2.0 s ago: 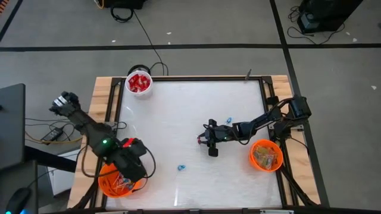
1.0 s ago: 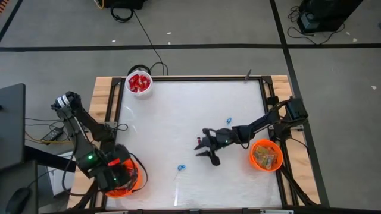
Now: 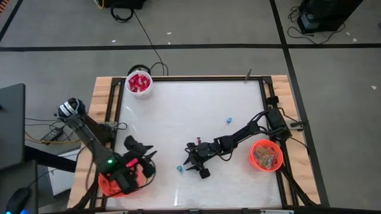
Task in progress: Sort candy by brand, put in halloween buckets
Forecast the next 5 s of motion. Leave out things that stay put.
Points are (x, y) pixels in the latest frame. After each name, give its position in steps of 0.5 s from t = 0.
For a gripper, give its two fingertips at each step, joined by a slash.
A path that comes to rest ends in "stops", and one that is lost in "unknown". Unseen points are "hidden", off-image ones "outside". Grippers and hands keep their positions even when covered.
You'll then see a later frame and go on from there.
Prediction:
robot's left gripper: (153, 146)/(157, 150) (173, 158)/(173, 163) (179, 165)/(179, 170) (178, 165)/(178, 167) (166, 156)/(166, 157) (133, 157)/(133, 158) (130, 165)/(130, 166) (129, 175)/(130, 177) (133, 168)/(133, 172) (136, 160)/(137, 164) (139, 158)/(140, 162)
robot's right gripper: (187, 171)/(184, 165) (184, 163)/(182, 157) (186, 163)/(185, 158) (186, 162)/(185, 156) (187, 159)/(185, 154) (187, 159)/(185, 153) (186, 158)/(185, 152) (185, 156)/(184, 151) (184, 144)/(184, 138) (188, 144)/(188, 138) (193, 139)/(193, 133)

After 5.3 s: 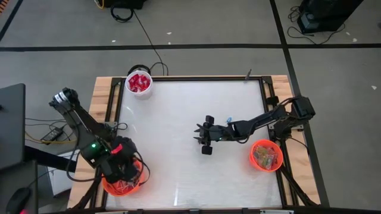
blue lollipop: (228, 121) hidden hidden hidden hidden hidden hidden hidden (204, 130) (201, 132) (197, 134)
robot's left gripper: (137, 157)/(138, 160) (142, 139)/(144, 142) (160, 134)/(162, 137) (172, 129)/(174, 133) (178, 127)/(181, 133) (187, 133)/(189, 139) (186, 133)/(189, 139) (188, 131)/(190, 138) (190, 127)/(193, 134) (194, 130)/(195, 137) (194, 133)/(195, 134)
robot's right gripper: (194, 138)/(195, 132) (195, 136)/(196, 130) (199, 136)/(200, 130) (207, 131)/(209, 126) (221, 127)/(224, 121) (229, 124)/(228, 117) (229, 126)/(228, 121) (226, 127)/(226, 124) (202, 134)/(202, 130) stops

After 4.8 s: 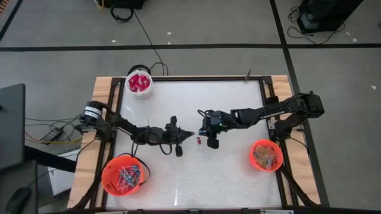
blue lollipop: (199, 133) (193, 137) (186, 141) (181, 144) hidden hidden hidden hidden hidden (129, 177) (129, 177)
red lollipop: (199, 142) (199, 142) (199, 142) (199, 142) (198, 142) (196, 142) (193, 142) (183, 147) (177, 149) (178, 151) hidden
robot's left gripper: (194, 133)/(194, 134) (194, 131)/(195, 135) (194, 133)/(194, 133) (174, 147)/(174, 147) (149, 160)/(149, 160) (131, 175)/(131, 175) (126, 169)/(127, 172) (141, 156)/(143, 164) (164, 147)/(166, 156) (176, 148)/(176, 154) (173, 149)/(173, 149)
robot's right gripper: (199, 135)/(200, 131) (199, 135)/(200, 131) (199, 135)/(199, 130) (198, 147)/(199, 138) (198, 147)/(201, 137) (199, 145)/(200, 142) (197, 143)/(197, 143) (186, 147)/(186, 147) (180, 149)/(180, 149) stops

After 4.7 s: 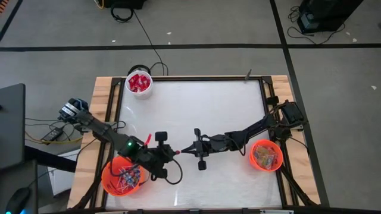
blue lollipop: (135, 169) (135, 169) hidden hidden hidden hidden hidden hidden (142, 155) stops
blue lollipop: (129, 177) (129, 177) hidden hidden hidden (130, 177) hidden hidden (137, 164) stops
orange bucket with black handle: (123, 177) (123, 177) (123, 177) (123, 177) (123, 175) (126, 169) (130, 163) stops
robot's left gripper: (176, 153)/(176, 154) (162, 144)/(162, 144) (131, 166)/(131, 166) (128, 172)/(128, 172) (132, 166)/(132, 166) (138, 155)/(139, 156) (149, 157)/(149, 160) (145, 156)/(145, 159) (152, 132)/(152, 134) (155, 123)/(156, 125) (158, 119)/(159, 121)
robot's right gripper: (181, 150)/(181, 150) (184, 152)/(184, 148) (192, 138)/(194, 133) (193, 139)/(193, 134) (186, 118)/(186, 113) (182, 111)/(181, 103) (179, 112)/(179, 103) (179, 118)/(179, 108) (196, 118)/(197, 110) (215, 118)/(215, 117) (228, 117)/(228, 117)

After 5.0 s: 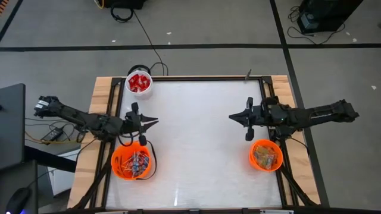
robot's left gripper: (158, 119)/(159, 121) (155, 114)/(156, 116) (153, 116)/(153, 118) (152, 117)/(153, 119) (151, 120)/(151, 120) (149, 129)/(149, 130) stops
robot's right gripper: (228, 117)/(228, 117) (235, 117)/(235, 117) stops

